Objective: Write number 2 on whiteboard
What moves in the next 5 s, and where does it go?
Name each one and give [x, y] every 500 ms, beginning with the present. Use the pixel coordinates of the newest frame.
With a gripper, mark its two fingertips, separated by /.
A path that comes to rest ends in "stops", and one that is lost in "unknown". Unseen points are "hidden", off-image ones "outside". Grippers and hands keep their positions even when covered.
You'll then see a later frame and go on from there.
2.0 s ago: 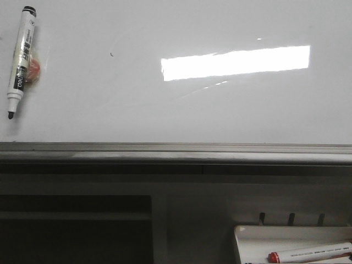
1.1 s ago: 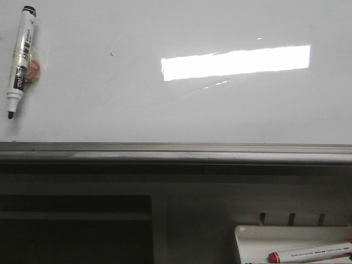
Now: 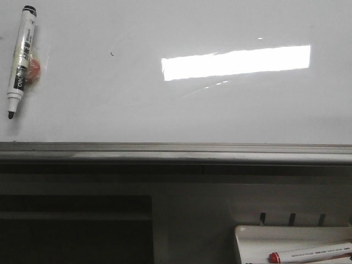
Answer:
black whiteboard marker with taped red magnet: [21, 61] [21, 61] [21, 61] [35, 60] [61, 59] [88, 58] [101, 63] [142, 43] [166, 14] [165, 7] [162, 9]
left gripper: outside outside [53, 80]/[12, 58] [47, 80]/[23, 71] [59, 86]/[42, 69] [74, 92]/[61, 65] [80, 101]/[69, 68] [12, 30]/[7, 7] outside outside outside
right gripper: outside outside outside outside outside [76, 37]/[113, 47] [94, 48]/[112, 56] [147, 29]/[156, 37] [181, 3]/[188, 3] [181, 0]/[188, 0] [175, 0]/[182, 1]

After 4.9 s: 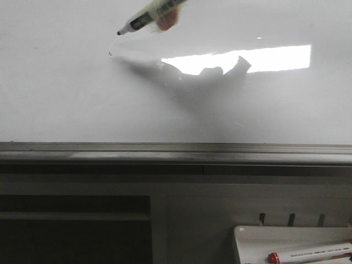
black whiteboard marker with taped red magnet: [164, 8] [156, 10] [180, 49] [159, 69] [161, 41] [129, 41] [108, 49] [86, 52] [47, 56] [16, 59] [15, 55]
left gripper: outside outside outside outside outside [71, 102]/[58, 52] [71, 98]/[60, 60] [60, 94]/[47, 64] [41, 93]/[25, 59] [27, 92]/[10, 56] [29, 88]/[13, 52]
right gripper: [179, 0]/[186, 0] [164, 0]/[172, 3] [187, 39]/[195, 44] [165, 61]/[174, 64] [171, 28]/[181, 33] [136, 25]/[149, 32] [112, 33]/[126, 40] outside outside outside outside

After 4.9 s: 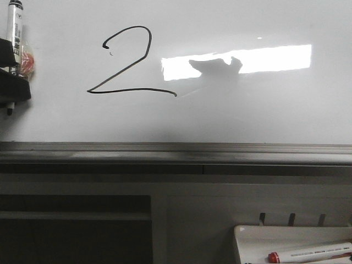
black whiteboard marker with taped red magnet: [14, 56] [16, 51] [18, 50] [17, 52] stops
left gripper: [29, 90]/[14, 53] [28, 82]/[12, 46] [35, 72]/[10, 39] outside outside outside outside outside outside outside outside

